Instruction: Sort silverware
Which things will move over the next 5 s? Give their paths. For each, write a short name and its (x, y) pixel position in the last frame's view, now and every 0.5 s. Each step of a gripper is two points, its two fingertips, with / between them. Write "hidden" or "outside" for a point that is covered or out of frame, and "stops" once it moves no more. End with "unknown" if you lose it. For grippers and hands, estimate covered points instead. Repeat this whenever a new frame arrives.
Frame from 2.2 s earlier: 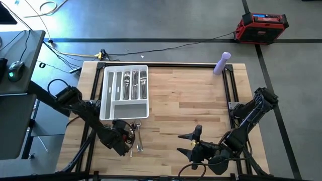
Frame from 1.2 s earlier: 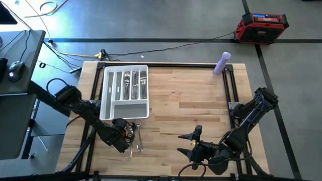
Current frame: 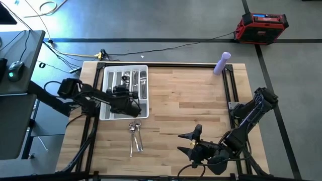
silver spoon: (132, 140) (132, 140) (132, 140) (132, 139) (130, 134) (130, 134) hidden (128, 116) (125, 87) stops
robot's left gripper: (125, 84)/(125, 84) (123, 89)/(126, 90) (129, 115)/(133, 118) (134, 145)/(137, 148) (131, 137)/(135, 141) (125, 131)/(129, 134) (126, 134)/(126, 134) (130, 117)/(131, 117) (127, 83)/(127, 83) (124, 86)/(125, 86) (124, 92)/(129, 94)

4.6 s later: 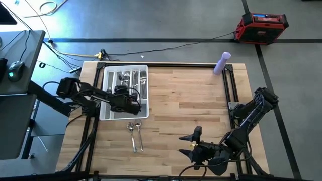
silver spoon: (133, 137) (133, 137) (133, 137) (133, 137) (133, 136) (133, 127) (134, 119) (132, 107) (127, 94) (125, 87) (125, 86)
silver spoon: (139, 135) (139, 135) (139, 135) (139, 135) (140, 135) (142, 135) (145, 134) stops
robot's left gripper: (123, 88)/(124, 88) (128, 100)/(133, 103) (138, 137)/(141, 140) (131, 137)/(135, 140) (128, 132)/(134, 135) (130, 130)/(131, 131) (135, 119)/(135, 119) (128, 91)/(128, 91) (124, 86)/(124, 86) (124, 90)/(126, 91) (124, 97)/(128, 100)

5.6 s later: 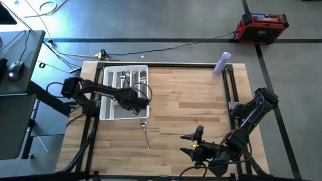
silver spoon: (146, 134) (146, 134) (146, 134) (146, 134) (146, 134) (146, 134) (146, 134) (146, 134) (146, 134) (145, 127) (144, 114)
robot's left gripper: (126, 104)/(126, 104) (125, 96)/(125, 96) (120, 107)/(120, 107) (121, 101)/(121, 101) (123, 103)/(123, 103) (125, 98)/(125, 98) (141, 130)/(143, 131) (144, 134)/(149, 138) (143, 128)/(147, 130) (147, 131)/(147, 131) (145, 109)/(145, 109)

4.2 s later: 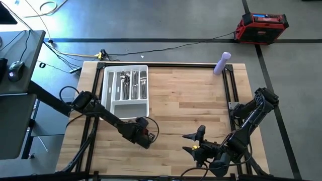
silver spoon: (146, 134) (145, 122) (140, 107) (130, 88) (127, 82) (126, 84) stops
robot's left gripper: (144, 128)/(145, 129) (148, 132)/(148, 132) (143, 94)/(143, 94) (127, 76)/(127, 76) (126, 79)/(126, 79) (123, 83)/(124, 84) (126, 85)/(130, 88) (123, 100)/(126, 103) (121, 100)/(121, 100) (133, 104)/(133, 104) (131, 104)/(131, 104)
robot's right gripper: (182, 147)/(183, 136) (183, 147)/(183, 137) (183, 147)/(183, 137) (184, 147)/(184, 137) (184, 146)/(184, 136) (184, 146)/(184, 136) (188, 147)/(189, 136) (215, 115)/(216, 111) (212, 107)/(212, 107) (199, 109)/(199, 109) (198, 104)/(198, 104)

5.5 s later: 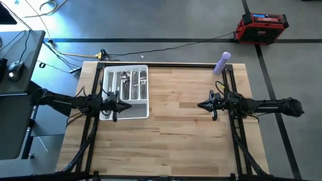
robot's left gripper: (132, 106)/(132, 106) (130, 105)/(130, 105) (125, 101)/(125, 101) stops

